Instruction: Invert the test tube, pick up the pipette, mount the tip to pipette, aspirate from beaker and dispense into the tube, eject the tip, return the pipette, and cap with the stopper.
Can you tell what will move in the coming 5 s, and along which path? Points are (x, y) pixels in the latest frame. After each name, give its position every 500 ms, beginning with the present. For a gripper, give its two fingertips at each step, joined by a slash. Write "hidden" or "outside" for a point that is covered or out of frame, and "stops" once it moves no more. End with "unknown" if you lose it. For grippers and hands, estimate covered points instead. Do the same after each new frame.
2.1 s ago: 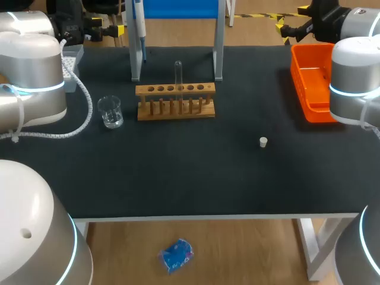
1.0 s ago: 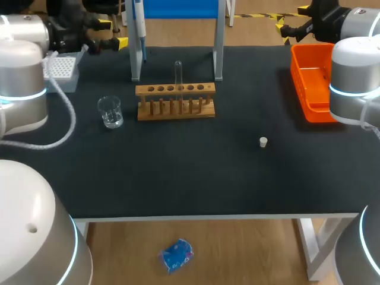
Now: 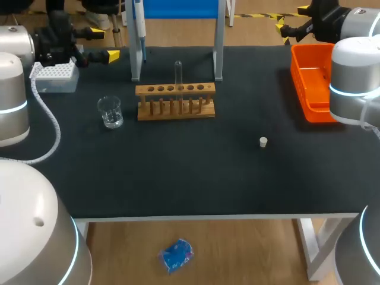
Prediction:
robot's left gripper: (105, 34)/(118, 51) (105, 34)/(118, 51) (114, 40)/(123, 59) stops
robot's right gripper: (275, 26)/(295, 11) (275, 26)/(295, 11) (275, 26)/(295, 11) (275, 27)/(294, 11) (255, 44)/(266, 26) (234, 65)/(242, 46) (234, 66)/(242, 47) (211, 77)/(212, 56) (187, 81)/(184, 61) (175, 80)/(171, 61) (172, 80)/(169, 64)

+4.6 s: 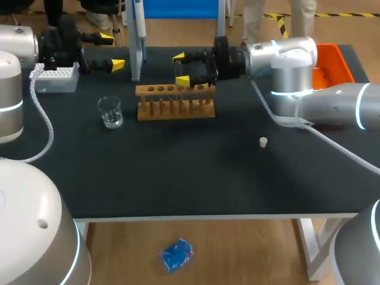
clear glass test tube: (179, 84) (179, 84) (179, 83) (180, 81) (180, 76) (180, 70) (180, 65) (184, 58) (185, 55) (184, 58) (184, 66)
robot's right gripper: (174, 79)/(171, 62) (171, 79)/(168, 65) (170, 74)/(169, 70) (171, 72)/(170, 68) (171, 65)/(171, 61) (172, 59)/(171, 55) (171, 52)/(170, 48) (174, 38)/(173, 34) (175, 38)/(174, 35) (173, 34)/(173, 34) (175, 41)/(176, 44)

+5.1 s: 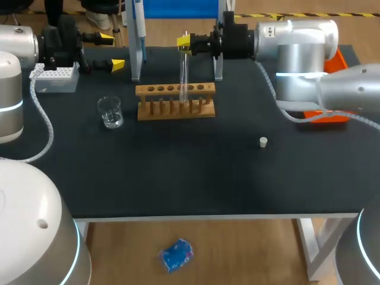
robot's left gripper: (115, 41)/(124, 61) (115, 41)/(124, 61) (115, 41)/(124, 61) (115, 39)/(123, 61) (122, 43)/(129, 74) (123, 45)/(131, 77) (134, 51)/(137, 84) (137, 53)/(139, 86) (136, 53)/(139, 86) (153, 56)/(150, 87) (175, 62)/(172, 87)
robot's right gripper: (175, 42)/(176, 46) (175, 48)/(175, 53) stops

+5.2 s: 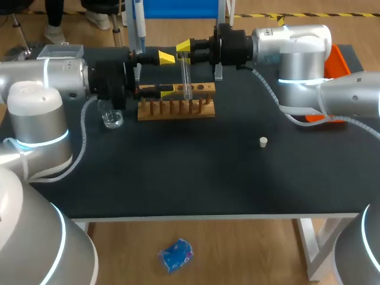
robot's left gripper: (175, 63)/(174, 88) (175, 62)/(175, 87) (178, 63)/(178, 88) (188, 63)/(187, 87) (192, 63)/(191, 88) (191, 63)/(190, 88) (191, 63)/(190, 88) (192, 63)/(191, 88) (193, 66)/(192, 84) (193, 74)/(193, 80) (192, 74)/(192, 80)

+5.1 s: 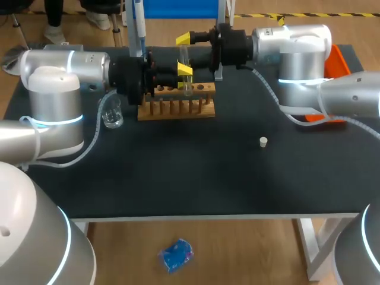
clear glass test tube: (186, 69) (185, 67) (185, 66) (185, 66) (184, 66) (185, 66) (184, 65) (182, 63) (180, 60) (178, 58) (178, 56)
robot's left gripper: (192, 74)/(192, 80) (192, 74)/(192, 80) (191, 72)/(191, 77) (191, 72)/(191, 77) (191, 72)/(191, 78) (192, 71)/(192, 77) (191, 72)/(191, 77) (191, 72)/(191, 77) (187, 58)/(188, 65) (185, 55)/(186, 63) (181, 46)/(182, 54)
robot's right gripper: (174, 42)/(175, 61) (185, 30)/(185, 51) (201, 37)/(201, 51) (201, 37)/(201, 51) (219, 45)/(219, 49) (232, 73)/(231, 61) (236, 87)/(235, 69) stops

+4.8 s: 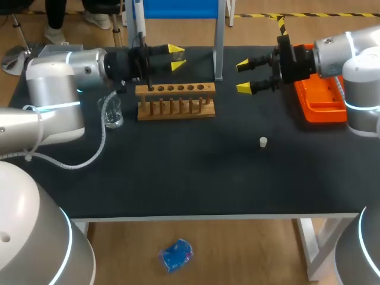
robot's left gripper: (184, 51)/(185, 59) (183, 44)/(183, 51) (185, 46)/(185, 52) (185, 46)/(186, 52) (187, 42)/(187, 47) (186, 39)/(186, 43) (186, 38)/(186, 42) (186, 40)/(186, 43) (187, 41)/(188, 44) (187, 43)/(187, 47) (187, 45)/(187, 48)

